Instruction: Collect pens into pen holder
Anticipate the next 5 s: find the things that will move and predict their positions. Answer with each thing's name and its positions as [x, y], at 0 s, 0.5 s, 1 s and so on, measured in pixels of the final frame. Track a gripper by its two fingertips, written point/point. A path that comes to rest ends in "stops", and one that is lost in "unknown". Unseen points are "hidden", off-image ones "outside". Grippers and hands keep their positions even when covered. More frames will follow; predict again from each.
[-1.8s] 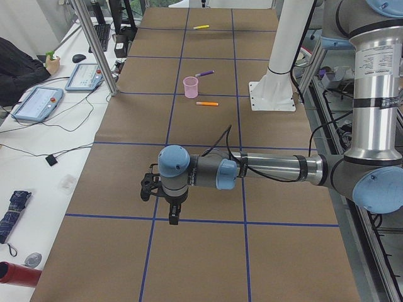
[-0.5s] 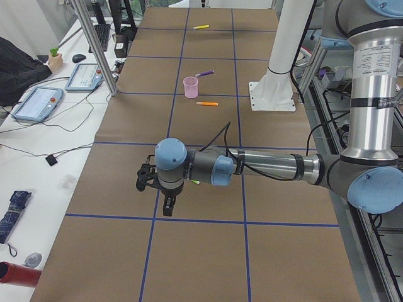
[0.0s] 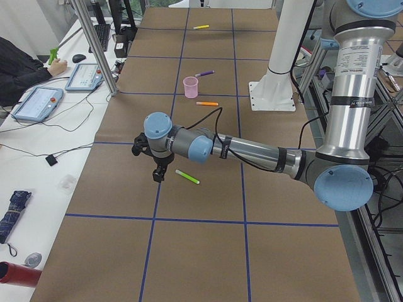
green pen: [188, 177] [188, 177] [188, 177] [188, 177] [188, 177] [188, 177] [188, 177] [188, 177] [188, 177] [188, 174] [185, 164]
robot's left gripper: [162, 179]/[171, 161] [163, 175]/[173, 159] [170, 176]/[180, 161] [175, 177]/[183, 162] [178, 179]/[185, 165] [180, 178]/[187, 165] [181, 177]/[186, 167] [181, 179]/[186, 170] [182, 179]/[186, 172] [184, 177]/[185, 175] [180, 166]/[182, 164]

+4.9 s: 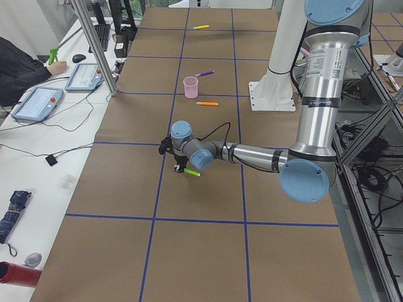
green pen: [188, 171] [176, 145] [163, 120] [154, 99] [154, 90] [155, 84] [158, 83] stops
robot's left gripper: [182, 171]/[184, 169] [170, 150]/[171, 147] [156, 115]/[157, 113] [147, 98]/[149, 96] [146, 89]/[148, 86] [151, 83]/[152, 80] stops
robot's right gripper: [200, 9]/[200, 4] [198, 9]/[198, 5] [199, 13]/[199, 8] [198, 21]/[197, 16] [199, 27]/[197, 22] [201, 30]/[198, 25] [201, 31]/[198, 26] [201, 31]/[198, 27] stops

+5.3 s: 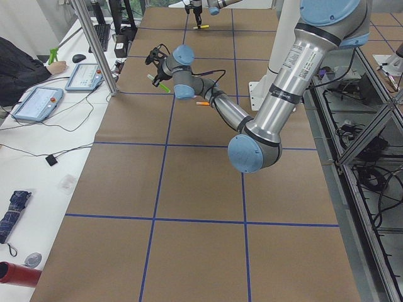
green pen: [159, 84] [164, 78] [170, 74] [178, 72] [184, 71] [184, 76] [186, 80] [188, 84] [189, 86] stops
yellow pen: [201, 27] [196, 25] [192, 23] [187, 20] [183, 18] [182, 17] [180, 16] [179, 14] [176, 11] [173, 8] [171, 12]
robot's left gripper: [154, 83]/[156, 81] [156, 79]/[158, 76] [168, 70]/[169, 67] [178, 66]/[180, 64] [180, 68]/[181, 66] [179, 73]/[181, 71] [180, 76]/[182, 73] [179, 77]/[186, 67] [176, 78]/[182, 66] [179, 79]/[183, 67] [187, 89]/[189, 79]
robot's right gripper: [200, 31]/[199, 30] [196, 30]/[195, 29] [190, 27]/[189, 26] [185, 24]/[185, 23] [181, 21]/[181, 21] [180, 21]/[180, 20] [179, 20]/[179, 19] [177, 17]/[177, 16] [174, 13]/[173, 13] [171, 10]/[170, 10] [169, 12]/[168, 12]

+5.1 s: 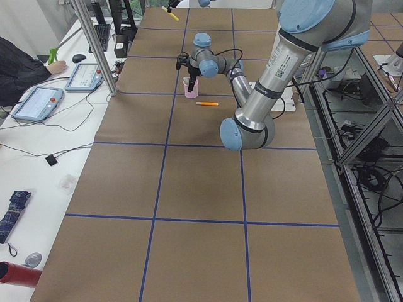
yellow pen: [170, 13] [171, 16] [171, 19] [172, 22] [172, 23] [172, 24] [172, 25] [172, 25] [172, 25] [172, 25] [173, 31]
orange pen: [207, 104] [207, 104] [207, 104] [207, 104] [207, 104] [207, 104] [207, 104] [207, 104] [208, 104] [208, 103] [198, 98]
robot's left gripper: [189, 92]/[192, 82] [197, 101]/[199, 91] [201, 105]/[203, 97] [204, 107]/[206, 100] [205, 107]/[207, 100] [206, 108]/[207, 101] [206, 108]/[208, 102] [207, 107]/[209, 102] [208, 107]/[209, 103] [209, 106]/[209, 104] [202, 96]/[202, 94]
robot's right gripper: [169, 15]/[168, 14] [169, 21]/[169, 20] [170, 23]/[169, 22] [171, 23]/[170, 23] [171, 23]/[170, 23] [171, 24]/[170, 24] stops

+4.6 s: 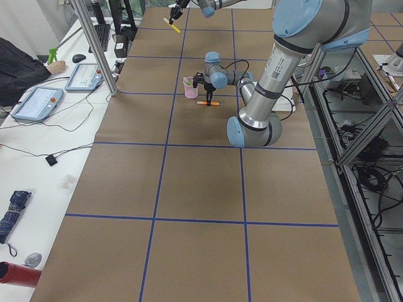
yellow pen: [172, 25] [173, 33] [175, 41] [176, 47] hidden hidden hidden hidden hidden hidden hidden
orange pen: [208, 103] [195, 97] [182, 90] [171, 87] [167, 92] [166, 94] [166, 96] [165, 96] [162, 91] [158, 85] [164, 81]
robot's left gripper: [209, 105]/[209, 103] [198, 94]/[199, 92] [185, 92]/[186, 89] [171, 89]/[171, 87] [167, 95]/[168, 92] [167, 97]/[167, 94] [167, 99]/[167, 97] [167, 99]/[167, 97] [164, 93]/[165, 90] [158, 88]/[158, 85] [166, 86]/[167, 83]
robot's right gripper: [170, 27]/[169, 26] [169, 27]/[168, 26] [170, 35]/[169, 34] [179, 53]/[178, 53] [184, 66]/[183, 66] [183, 71]/[182, 71] [186, 76]/[185, 75] [187, 77]/[185, 75] [188, 76]/[184, 73] [186, 70]/[182, 68] [181, 57]/[180, 55]

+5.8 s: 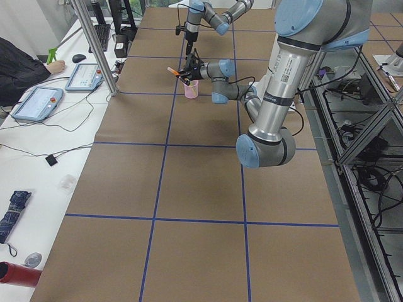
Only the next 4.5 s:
orange pen: [178, 75] [181, 73] stops
robot's left gripper: [177, 76]/[178, 74] [186, 72]/[187, 69] [185, 71]/[186, 68] [185, 71]/[186, 68] stops
robot's right gripper: [188, 62]/[189, 57] [191, 66]/[192, 60] [193, 72]/[194, 66] [200, 76]/[198, 70] [204, 77]/[202, 71] [204, 77]/[202, 73] [204, 77]/[202, 73] [204, 77]/[203, 74] [204, 76]/[203, 75] [202, 73]/[201, 72]

